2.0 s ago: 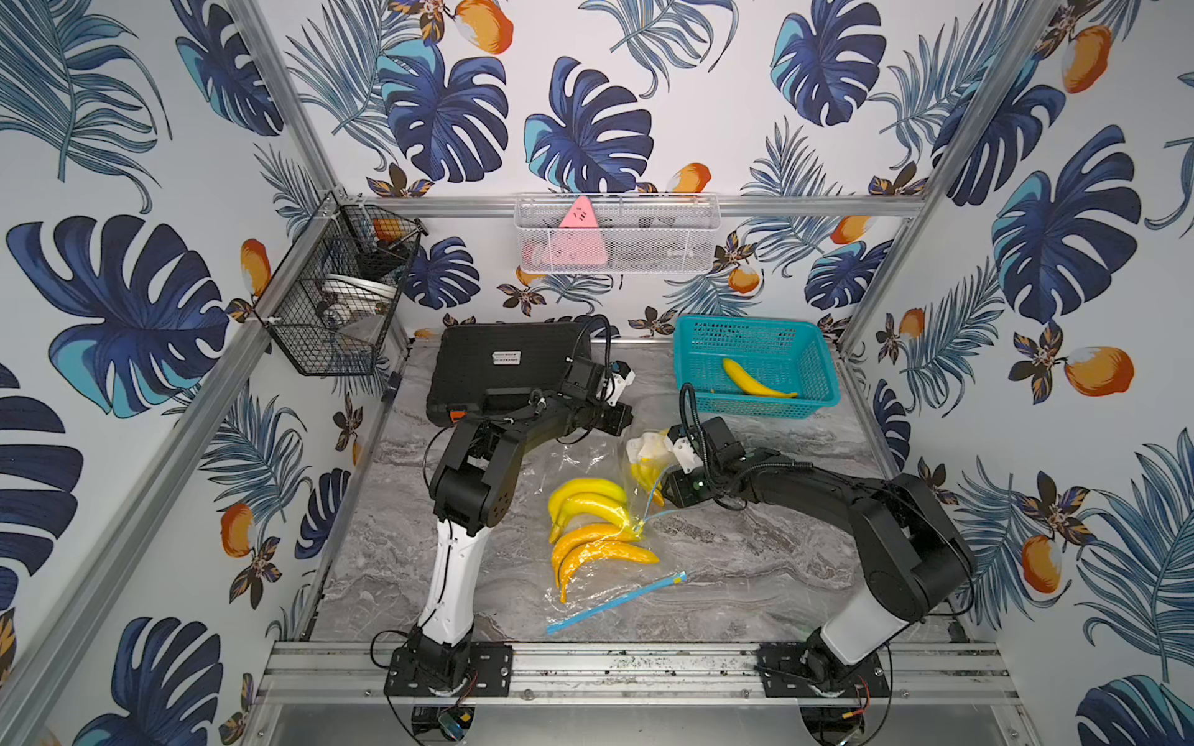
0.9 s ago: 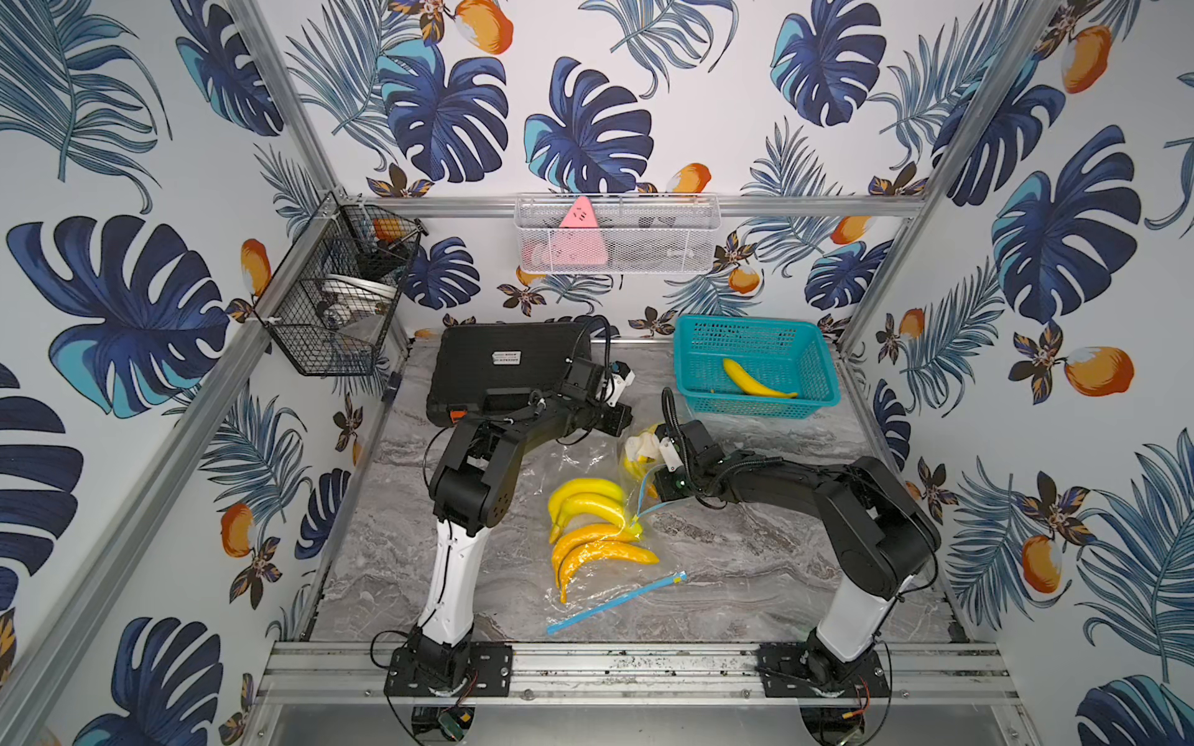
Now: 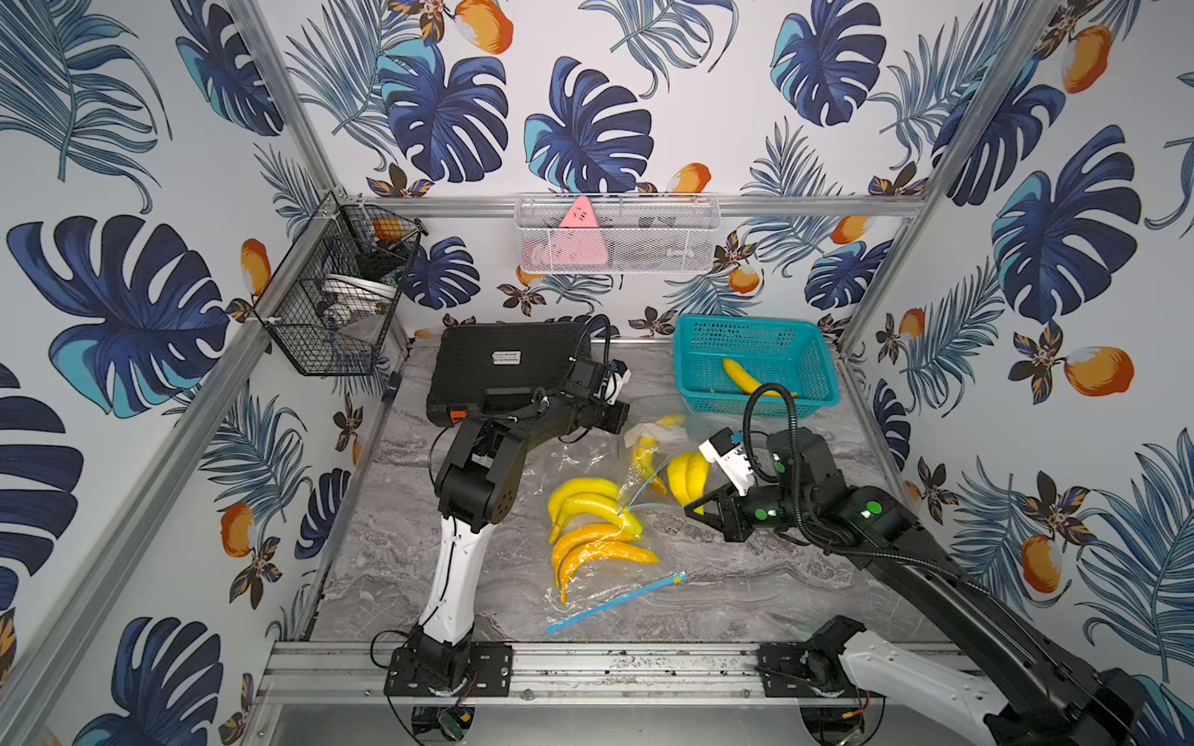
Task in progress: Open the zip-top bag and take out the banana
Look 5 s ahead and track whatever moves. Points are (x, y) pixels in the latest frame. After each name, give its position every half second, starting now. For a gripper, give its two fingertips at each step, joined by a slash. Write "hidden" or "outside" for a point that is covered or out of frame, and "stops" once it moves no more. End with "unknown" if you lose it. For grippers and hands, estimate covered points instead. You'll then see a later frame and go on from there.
clear zip-top bag with white label: (672, 457) (676, 460) (677, 461) (677, 461) (669, 463) (659, 465) (654, 466) (660, 466) (687, 470) (724, 481) (750, 486)
small yellow banana bunch: (687, 479) (747, 409) (766, 378) stops
large yellow banana bunch: (649, 455) (651, 456) (651, 457) (651, 457) (651, 457) (651, 457) (651, 456) (665, 464) (704, 449) (749, 378) (758, 343)
robot's left gripper: (625, 416)/(625, 416) (625, 419)/(625, 419) (625, 420)/(626, 420) (625, 420)/(626, 420) (625, 420)/(626, 421) (624, 422)/(625, 422) (626, 422)/(626, 422) (628, 422)/(629, 422) (619, 400)/(620, 400) (665, 426)/(666, 426) (696, 407)/(697, 407)
robot's right gripper: (686, 510)/(687, 509) (750, 428)/(751, 428) (745, 387)/(747, 387) (735, 396)/(762, 396) (676, 507)/(695, 495) (662, 495)/(687, 484) (653, 492)/(677, 482) (665, 476)/(668, 475) (706, 488)/(709, 486) (768, 390)/(772, 391) (748, 353)/(758, 355)

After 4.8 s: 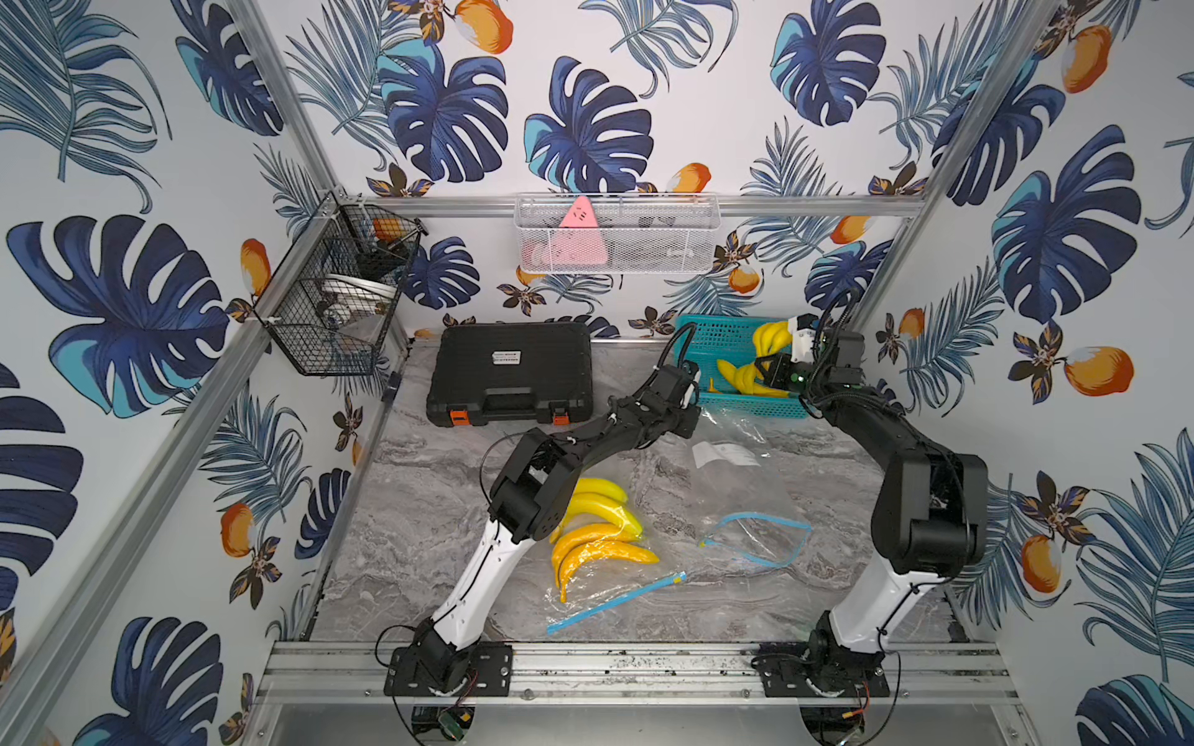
large yellow banana bunch: (772, 339) (741, 346) (734, 361) stops
robot's left gripper: (687, 412)/(688, 412) (657, 404)/(695, 418) (601, 450)/(636, 493) (619, 550)/(634, 588) (615, 579)/(633, 614) (619, 591)/(638, 629) (631, 570)/(649, 603) (639, 571)/(656, 603) (643, 569)/(643, 569) (649, 566)/(650, 568) (638, 547)/(638, 548)
robot's right gripper: (758, 361)/(761, 362) (749, 350)/(774, 355) (687, 456)/(707, 455) (680, 538)/(701, 541) (653, 559)/(670, 559) (652, 561)/(654, 561) (656, 564)/(656, 564) (656, 559)/(656, 559) (657, 553)/(660, 556) (669, 500)/(682, 512) (684, 518)/(693, 515)

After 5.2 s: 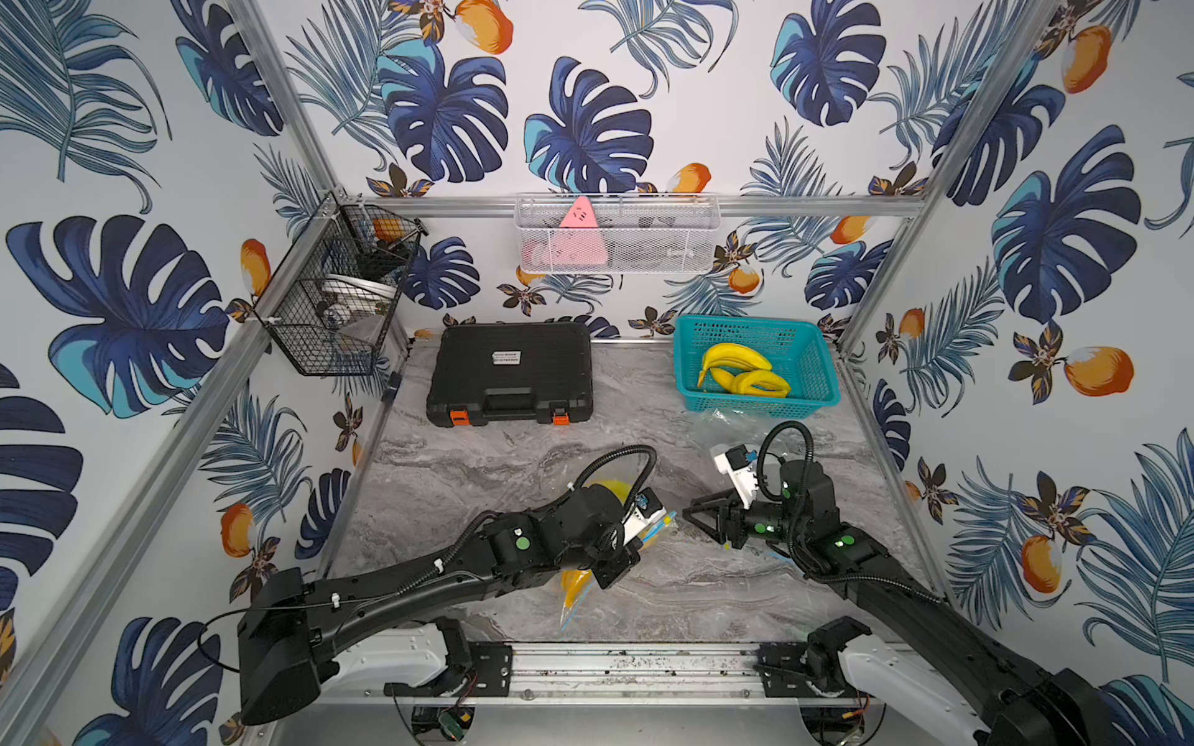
zip-top bag of yellow and orange bananas: (604, 533) (606, 532) (608, 533) (607, 535) (606, 537) (606, 541) (606, 539) (606, 537) (609, 529) (628, 512) (648, 496)
robot's left gripper: (639, 544)/(640, 545) (642, 534)/(643, 535) (647, 536)/(647, 537) (649, 537)/(650, 538) (632, 485)/(648, 504) (646, 505)/(657, 521) (647, 500)/(656, 510) (653, 502)/(655, 504) (653, 502)/(655, 506) (643, 517)/(646, 520) (624, 551)/(627, 554)
robot's right gripper: (683, 513)/(692, 504) (671, 512)/(674, 502) (666, 511)/(667, 502) (661, 507)/(661, 506) (656, 512)/(656, 511) (653, 505)/(654, 505) (652, 507)/(652, 507) (653, 507)/(653, 507) (673, 494)/(673, 494) (705, 473)/(705, 473) (725, 460)/(725, 460)

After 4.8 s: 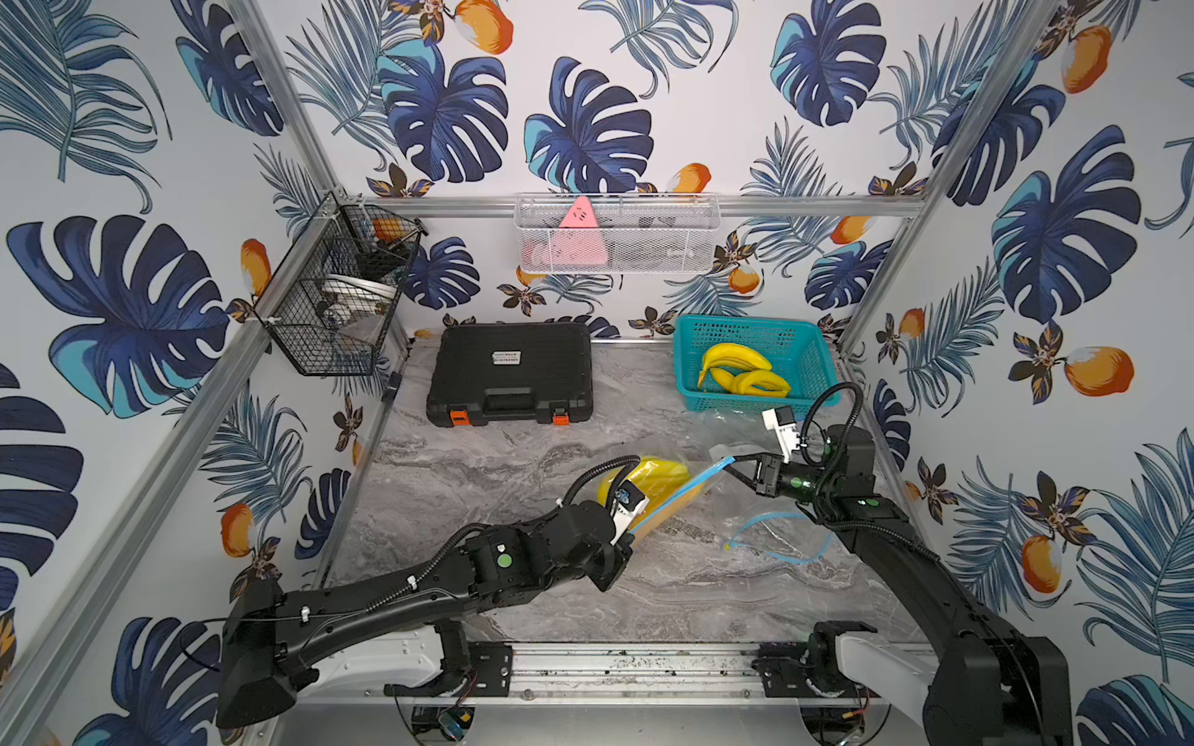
zip-top bag of yellow and orange bananas: (647, 496) (650, 496) (654, 499) (659, 506) (660, 511) (660, 514) stops
robot's left gripper: (629, 538)/(632, 541) (618, 552)/(621, 556) (650, 523)/(667, 545) (666, 522)/(682, 546) (678, 519)/(690, 536) (680, 509)/(693, 526) (694, 496)/(705, 509) (698, 493)/(706, 502) (694, 493)/(705, 506) stops

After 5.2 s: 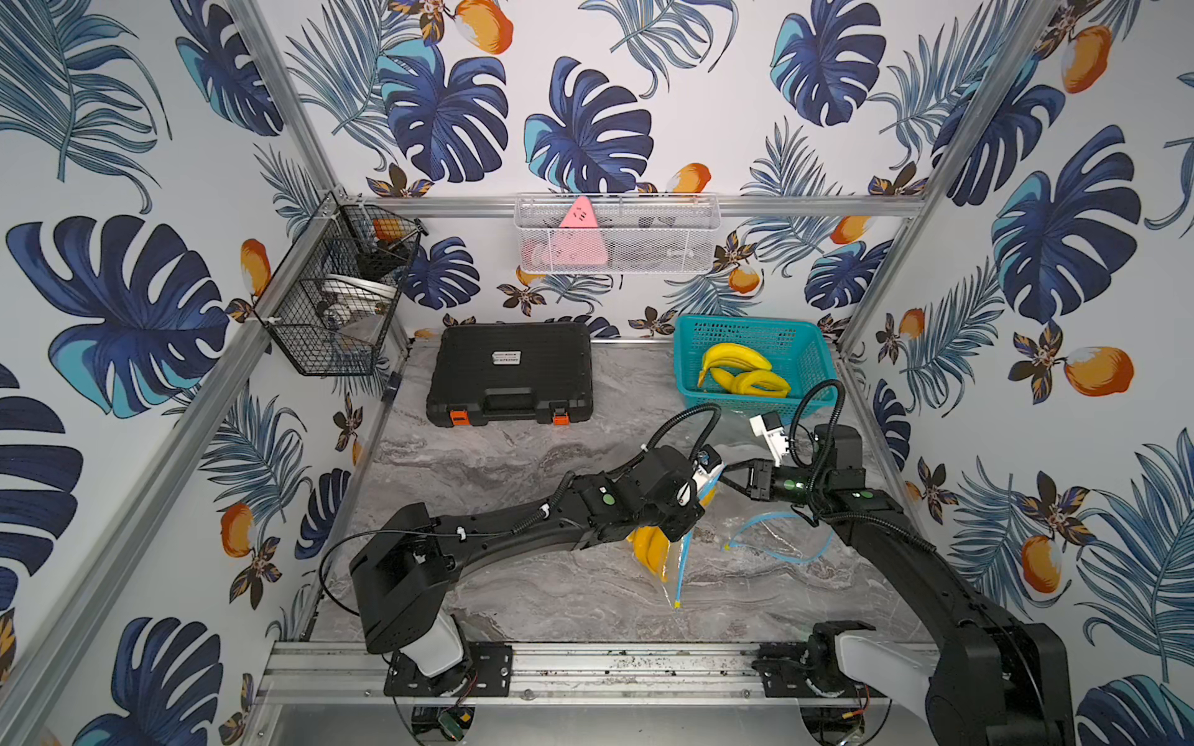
zip-top bag of yellow and orange bananas: (660, 520) (658, 512) (656, 504) (652, 500) (647, 494) (645, 488) (643, 486) (640, 484) stops
robot's left gripper: (696, 500)/(696, 501) (686, 488)/(687, 488) (687, 478)/(688, 479) (685, 475)/(686, 476) (682, 466)/(683, 467) (677, 457)/(678, 457) (676, 453)/(677, 453) (675, 453)/(676, 453) (675, 450)/(675, 450) (667, 445)/(667, 445) (665, 444)/(666, 445)
robot's right gripper: (714, 473)/(714, 473) (716, 472)/(727, 474) (707, 479)/(716, 483) (687, 488)/(695, 489) (678, 486)/(683, 486) (678, 483)/(682, 484) (682, 479)/(685, 480) (678, 479)/(681, 480) (666, 483)/(668, 485) (671, 482)/(674, 484) (675, 481)/(678, 482)

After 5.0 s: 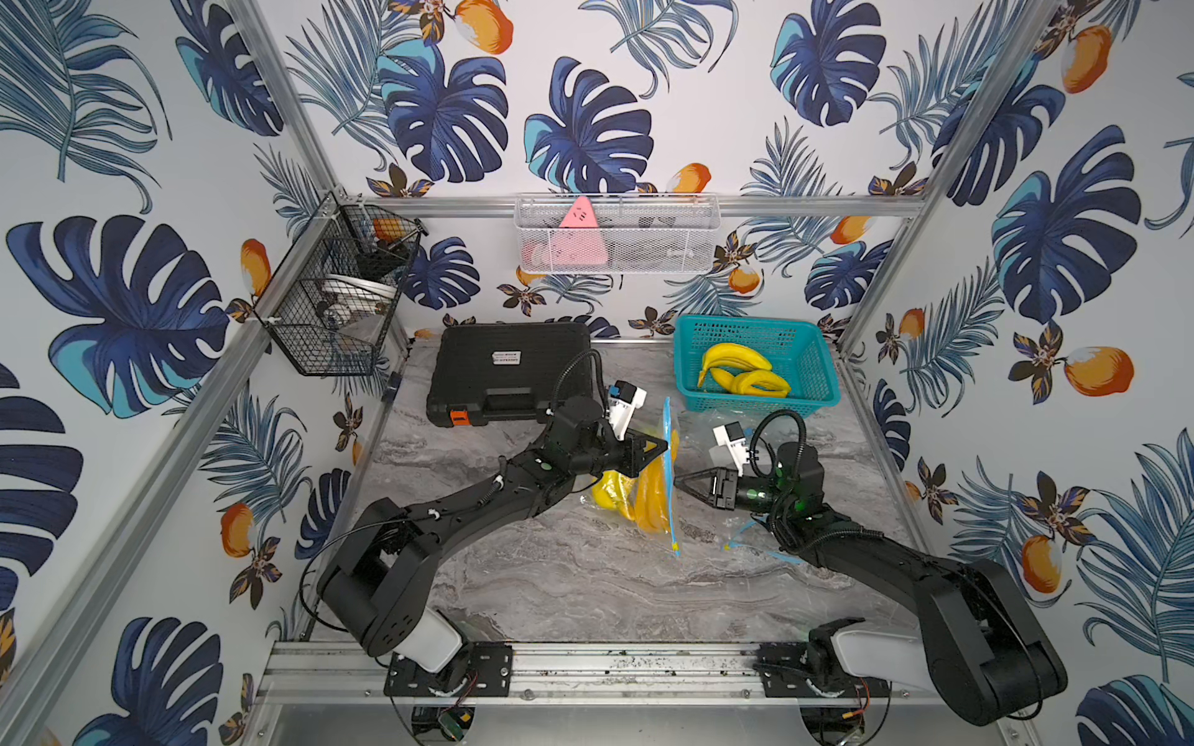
zip-top bag of yellow and orange bananas: (634, 479) (634, 479) (635, 479) (638, 479) (640, 478) (644, 477) (645, 477) (646, 478) (647, 479) (649, 485) (653, 497)
robot's left gripper: (665, 445)/(666, 445) (666, 444)/(666, 444) (667, 443)/(668, 443) (643, 450)/(659, 455) (645, 467)/(659, 471) (653, 471)/(667, 475) (671, 474)/(675, 475) (674, 472)/(674, 473) (665, 474)/(666, 474) (650, 460)/(651, 460) (650, 492)/(650, 492)
robot's right gripper: (675, 480)/(678, 482) (673, 482)/(674, 484) (672, 484)/(673, 484) (675, 482)/(675, 482) (674, 480)/(674, 480) (672, 481)/(672, 481) (671, 479)/(671, 479) (674, 478)/(674, 478) (677, 488)/(677, 488) (690, 524)/(691, 524) (697, 508)/(707, 507)

